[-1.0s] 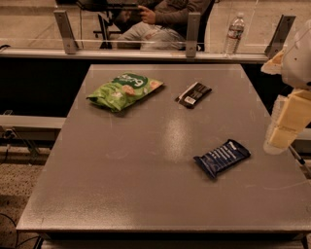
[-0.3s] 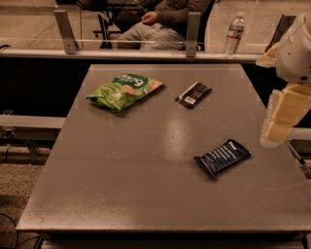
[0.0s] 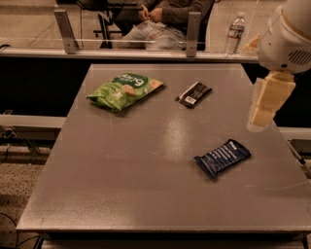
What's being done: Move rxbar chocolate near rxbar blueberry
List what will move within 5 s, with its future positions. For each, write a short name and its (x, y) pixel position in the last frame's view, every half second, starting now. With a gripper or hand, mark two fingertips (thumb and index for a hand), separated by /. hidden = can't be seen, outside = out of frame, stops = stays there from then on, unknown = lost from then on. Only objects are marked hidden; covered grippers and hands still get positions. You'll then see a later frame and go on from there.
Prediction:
black chocolate rxbar: (194, 95) (194, 95) (194, 95) (194, 95) (194, 95) (194, 95) (194, 95) (194, 95) (194, 95) (199, 96) (203, 98)
robot gripper: (244, 49)/(255, 129) (220, 48)/(237, 117) (199, 54)/(223, 110) (194, 60)/(221, 110) (187, 66)/(219, 110) (179, 70)/(215, 108) (175, 75)/(210, 107) (176, 82)/(204, 105) (184, 91)/(197, 101) (188, 92)/(201, 102) (193, 93)/(205, 104)
human hand on the left: (145, 12)/(145, 19) (152, 15)/(152, 20) (153, 12)/(153, 18) (153, 10)/(153, 16) (152, 11)/(150, 17) (153, 15)/(152, 21) (156, 12)/(154, 18) (158, 8)/(156, 13) (158, 5)/(156, 12) outside outside
human hand on the right: (150, 13)/(149, 18) (162, 17)/(162, 23) (164, 17)/(164, 22) (156, 18)/(157, 24) (155, 19)/(156, 25) (163, 21)/(164, 27) (163, 16)/(163, 22) (160, 11)/(159, 17) (157, 13)/(157, 18) (158, 8)/(158, 13) (158, 4)/(158, 7)

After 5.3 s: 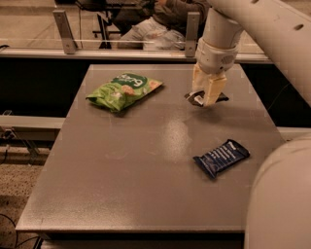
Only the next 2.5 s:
black chocolate rxbar: (207, 98) (210, 111) (213, 123) (214, 134) (211, 141) (209, 145)
robot gripper: (196, 93)/(208, 105) (199, 105)/(211, 118) (203, 117)/(215, 131) (203, 123)/(220, 142) (199, 115)/(228, 151) (196, 110)/(233, 157)
human hand on the right: (158, 0)/(158, 3) (150, 0)/(151, 3) (142, 0)/(143, 3) (138, 1)/(139, 4) (143, 1)/(144, 5) (147, 1)/(147, 6)

